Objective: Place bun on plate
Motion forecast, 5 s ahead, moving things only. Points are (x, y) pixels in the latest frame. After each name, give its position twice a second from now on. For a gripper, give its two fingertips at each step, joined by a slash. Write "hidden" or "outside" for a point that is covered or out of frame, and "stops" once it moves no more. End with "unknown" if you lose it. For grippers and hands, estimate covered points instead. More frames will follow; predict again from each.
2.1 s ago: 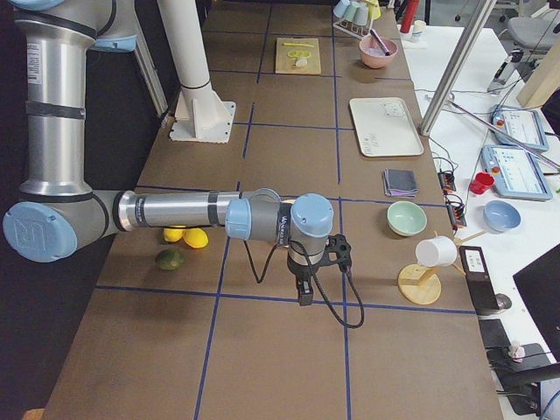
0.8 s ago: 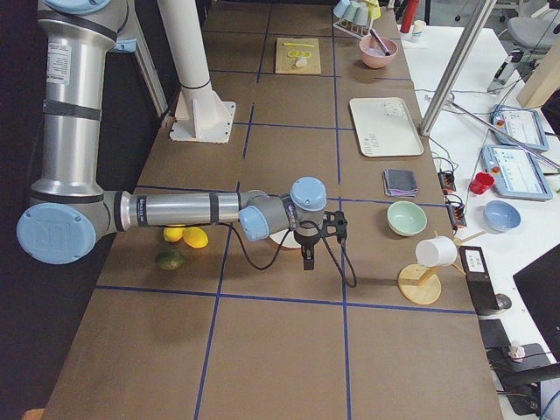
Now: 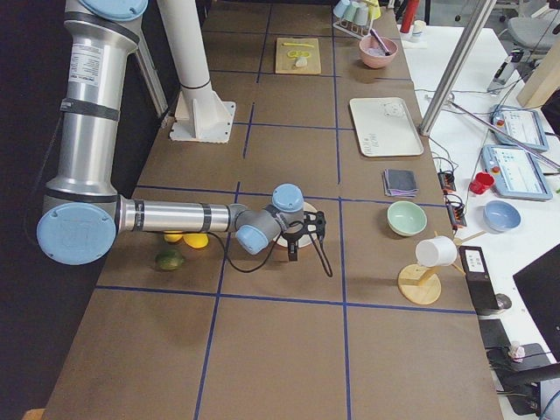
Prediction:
cream round plate: (293, 225) (297, 217) (300, 208) (302, 191) (301, 165) (301, 138) (301, 122) stops
left gripper: (293, 261)/(293, 254) (298, 249)/(298, 242) (304, 237)/(303, 230) (306, 216)/(305, 210) (305, 186)/(304, 180) (303, 155)/(303, 150) (306, 139)/(306, 135) (315, 147)/(315, 142) (330, 180)/(329, 177) (347, 224)/(344, 223) (344, 275)/(338, 274)

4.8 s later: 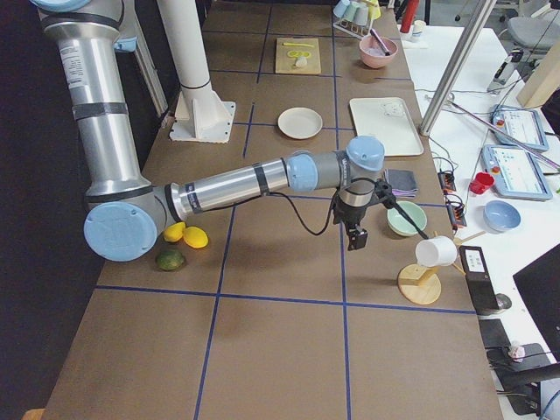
small white bun: (301, 62) (301, 62) (301, 62) (301, 62) (301, 62) (301, 62) (301, 62) (301, 66) (303, 81) (304, 97) (302, 109)
left gripper: (357, 249)/(353, 249) (335, 286)/(330, 284) (323, 297)/(320, 293) (311, 308)/(309, 303) stops
right gripper: outside outside outside (312, 37)/(312, 33) (305, 56)/(305, 52) (302, 62)/(302, 57) (302, 63)/(302, 59) (301, 69)/(301, 64) (303, 84)/(303, 79) (304, 99)/(304, 94) (302, 112)/(302, 107)

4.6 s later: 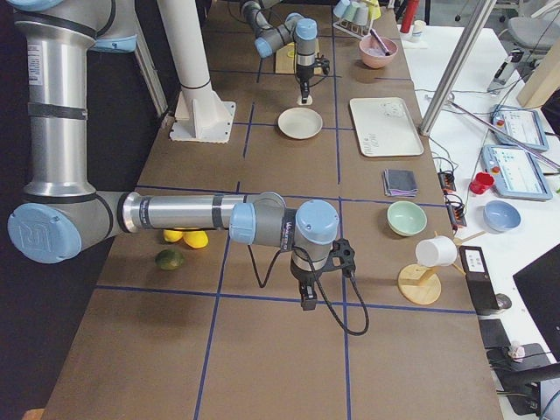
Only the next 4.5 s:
small white bun: (304, 101) (301, 112) (298, 123) stops
right gripper: (304, 103)/(304, 98) (301, 115)/(301, 110) (299, 127)/(299, 120) (309, 116)/(309, 111) (318, 85)/(318, 81) (323, 44)/(323, 40) outside outside outside outside

